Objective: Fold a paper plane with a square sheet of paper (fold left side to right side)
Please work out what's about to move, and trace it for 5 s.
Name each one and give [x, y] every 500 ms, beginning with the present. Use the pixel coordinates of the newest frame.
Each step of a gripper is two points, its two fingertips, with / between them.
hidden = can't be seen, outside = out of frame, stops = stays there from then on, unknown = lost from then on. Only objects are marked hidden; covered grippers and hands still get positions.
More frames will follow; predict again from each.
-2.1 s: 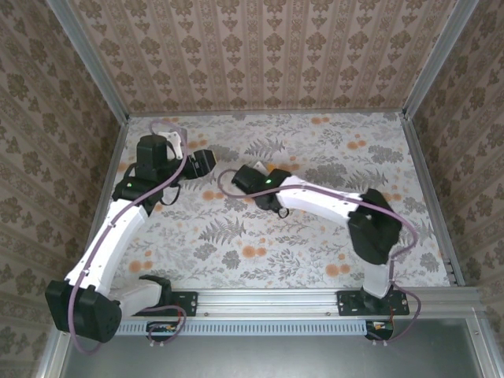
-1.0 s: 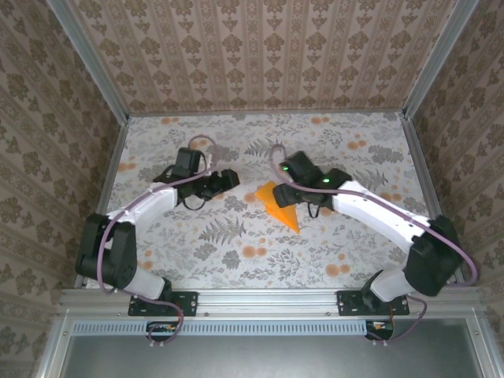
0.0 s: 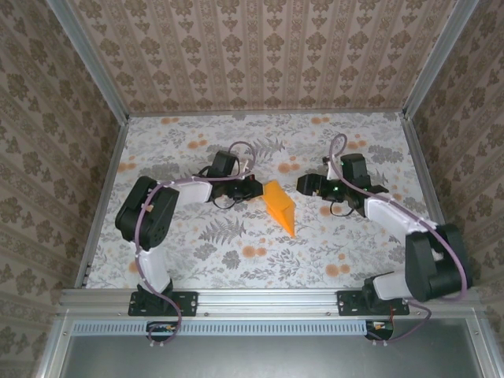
orange folded paper: [280, 206] [277, 213] [277, 216] [279, 215] [277, 211] [275, 209] [274, 209] [274, 209] [275, 207] [283, 201] [286, 200]
robot's left gripper: [264, 193]/[264, 193] [265, 199]/[265, 199] [265, 201]/[265, 201] [259, 199]/[265, 199] [249, 184]/[263, 193] [263, 217]/[279, 229] [268, 218]/[282, 228] [268, 222]/[273, 225] [274, 221]/[274, 222] [281, 214]/[281, 214] [285, 211]/[285, 211]
robot's right gripper: [296, 185]/[313, 189] [281, 189]/[289, 191] [279, 195]/[282, 196] [283, 195]/[283, 195] [283, 192]/[283, 192] [282, 187]/[282, 187] [282, 189]/[282, 189] [282, 189]/[282, 190] [283, 181]/[290, 185] [304, 181]/[318, 187] [300, 192]/[312, 198]

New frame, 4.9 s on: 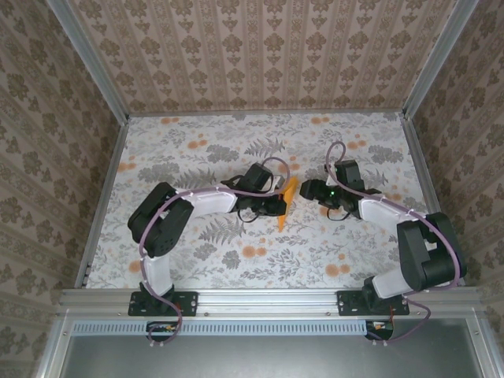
orange folded paper: [286, 200] [284, 198] [283, 197] [282, 197] [275, 194] [270, 191] stops
robot's left gripper: [285, 211]/[285, 211] [283, 211]/[284, 211] [285, 208]/[285, 208] [284, 209]/[285, 208] [279, 211]/[283, 209] [270, 201]/[276, 197] [257, 192]/[265, 187] [250, 195]/[259, 190] [259, 188]/[259, 188] stops
robot's right gripper: [301, 191]/[314, 196] [290, 195]/[301, 201] [285, 195]/[294, 200] [285, 193]/[292, 197] [285, 193]/[291, 197] [285, 193]/[291, 197] [285, 193]/[291, 197] [285, 193]/[291, 197] [284, 193]/[291, 197] [292, 172]/[302, 175] [277, 175]/[280, 176]

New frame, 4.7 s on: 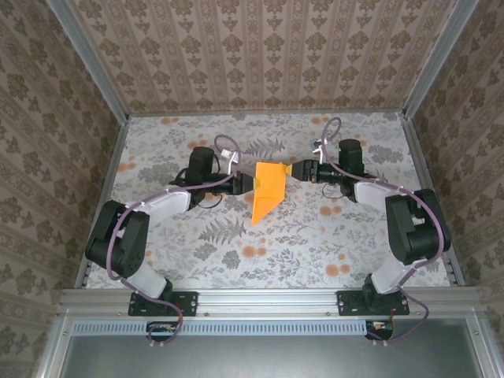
orange folded paper: [269, 188] [269, 191] [269, 194] [277, 199] [277, 202] [276, 203] [277, 203] [281, 205] [286, 206] [284, 203] [281, 199]
robot's left gripper: [258, 184]/[258, 184] [258, 187]/[258, 187] [255, 190]/[259, 190] [252, 197]/[265, 204] [275, 209]/[291, 224] [271, 209]/[281, 218] [277, 214]/[279, 216] [283, 214]/[285, 216] [289, 218]/[290, 219] [286, 213]/[287, 214] [284, 205]/[285, 205]
robot's right gripper: [286, 170]/[292, 170] [278, 177]/[279, 177] [280, 181]/[280, 181] [286, 185]/[286, 185] [287, 188]/[287, 188] [287, 190]/[287, 190] [287, 191]/[287, 191] [301, 175]/[310, 182] [316, 184]/[327, 193] [307, 195]/[318, 202] [294, 190]/[302, 195]

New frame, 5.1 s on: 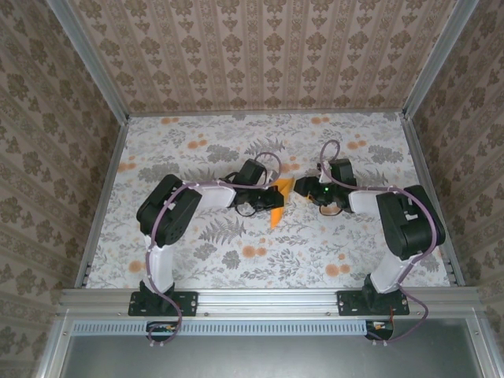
orange folded paper: [280, 198] [277, 195] [275, 195] [275, 195] [273, 195] [268, 197] [265, 196] [265, 195] [265, 195] [267, 196] [269, 197]
robot's left gripper: [283, 205]/[284, 205] [281, 200]/[281, 200] [280, 198]/[280, 198] [280, 198]/[280, 198] [279, 199]/[281, 197] [277, 200]/[281, 198] [257, 188]/[263, 183] [241, 202]/[249, 196] [252, 192]/[256, 189] [263, 191]/[265, 189] [267, 191]/[270, 190]
robot's right gripper: [293, 188]/[301, 194] [287, 189]/[295, 194] [280, 187]/[287, 192] [279, 186]/[285, 191] [279, 187]/[285, 191] [279, 187]/[285, 191] [279, 187]/[285, 191] [279, 187]/[285, 191] [277, 187]/[284, 192] stops

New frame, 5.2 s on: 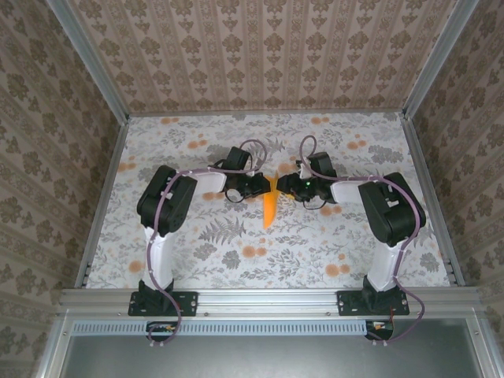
orange folded paper: [269, 198] [274, 200] [276, 200] stops
robot's left gripper: [268, 192]/[270, 191] [270, 193]/[271, 193] [264, 194]/[269, 192] [265, 191]/[268, 190] [259, 188]/[267, 187] [269, 203]/[283, 212] [271, 213]/[286, 229] [270, 217]/[276, 224] [274, 220]/[275, 220] [277, 218]/[277, 218] [279, 216]/[279, 216]
robot's right gripper: [275, 188]/[282, 192] [274, 186]/[281, 191] [278, 185]/[286, 191] [277, 179]/[284, 184] [283, 187]/[283, 187] [284, 186]/[284, 186] [284, 188]/[284, 188] [284, 189]/[284, 189] [283, 185]/[289, 189] [303, 169]/[315, 175] [295, 187]/[305, 193]

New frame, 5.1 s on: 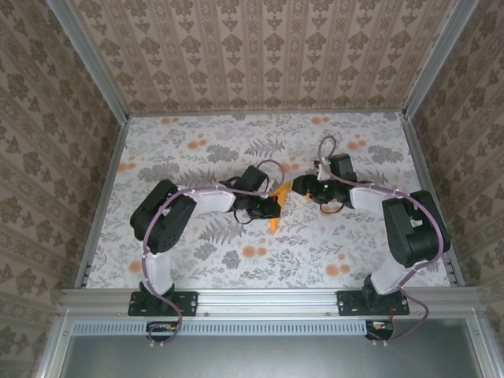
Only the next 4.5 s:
robot's left gripper: [279, 215]/[279, 215] [277, 212]/[277, 212] [278, 208]/[278, 207] [278, 210]/[278, 210] [278, 210]/[278, 210] [277, 211]/[279, 209] [273, 211]/[278, 207] [262, 202]/[267, 197] [267, 200]/[271, 195] [271, 201]/[273, 199]
robot's right gripper: [291, 188]/[301, 193] [279, 192]/[288, 196] [276, 193]/[285, 197] stops

